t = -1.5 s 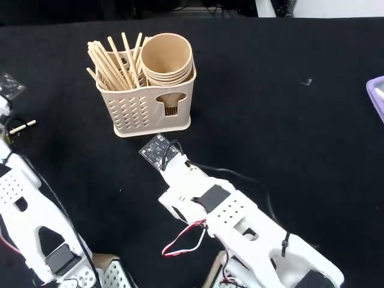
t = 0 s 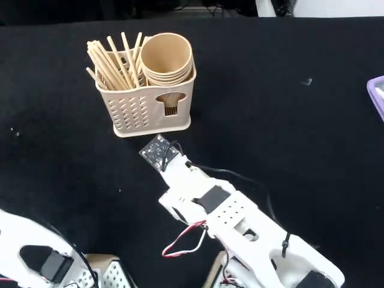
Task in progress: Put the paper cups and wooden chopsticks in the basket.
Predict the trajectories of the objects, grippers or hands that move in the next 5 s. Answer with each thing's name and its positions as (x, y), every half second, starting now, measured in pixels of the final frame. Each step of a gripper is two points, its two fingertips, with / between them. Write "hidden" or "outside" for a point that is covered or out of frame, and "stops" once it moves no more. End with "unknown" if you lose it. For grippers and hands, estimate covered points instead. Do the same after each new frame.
wooden chopstick: hidden hidden (35, 62) (61, 56) (104, 46) (125, 60) (127, 73) stops
pair of wooden chopsticks: (191, 167) (191, 167) (191, 167) (191, 167) (191, 167) (191, 167) (191, 167) (190, 167) (190, 168) (186, 169) (171, 163)
left gripper: outside outside (10, 25)/(19, 20) (39, 21)/(49, 18) (89, 15)/(98, 13) (94, 23)/(115, 18) (67, 72)/(94, 66) (37, 143)/(61, 138) (47, 169)/(68, 164) (54, 167)/(74, 162) (54, 167)/(74, 162)
right gripper: (179, 181)/(196, 170) (180, 181)/(196, 170) (181, 181)/(196, 171) (181, 181)/(196, 171) (181, 181)/(196, 171) (181, 181)/(196, 171) (183, 180)/(197, 171) (187, 178)/(197, 170) (188, 176)/(196, 170) (185, 174)/(191, 168) (173, 169)/(179, 164)

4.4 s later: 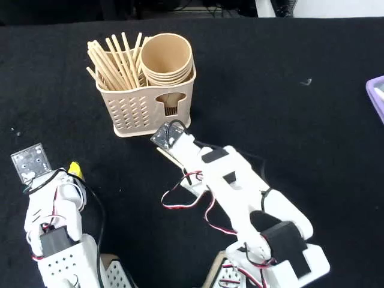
pair of wooden chopsticks: (188, 170) (174, 164) (148, 95) (113, 45) (96, 41) (102, 56) (115, 77) stops
left gripper: (54, 167)/(74, 162) (54, 167)/(74, 162) (54, 167)/(74, 162) (54, 167)/(74, 162) (54, 167)/(74, 162) (54, 168)/(73, 163) (57, 171)/(73, 167) (63, 177)/(75, 174) (72, 183)/(80, 181) (83, 187)/(91, 186) (94, 191)/(101, 191)
right gripper: (187, 175)/(194, 169) (175, 170)/(182, 164) (148, 116)/(158, 109) (111, 62)/(122, 52) (94, 52)/(105, 43) (105, 56)/(114, 50) (138, 80)/(145, 78) (179, 135)/(185, 133) (207, 172)/(213, 169) (219, 181)/(225, 179) (231, 190)/(237, 188)

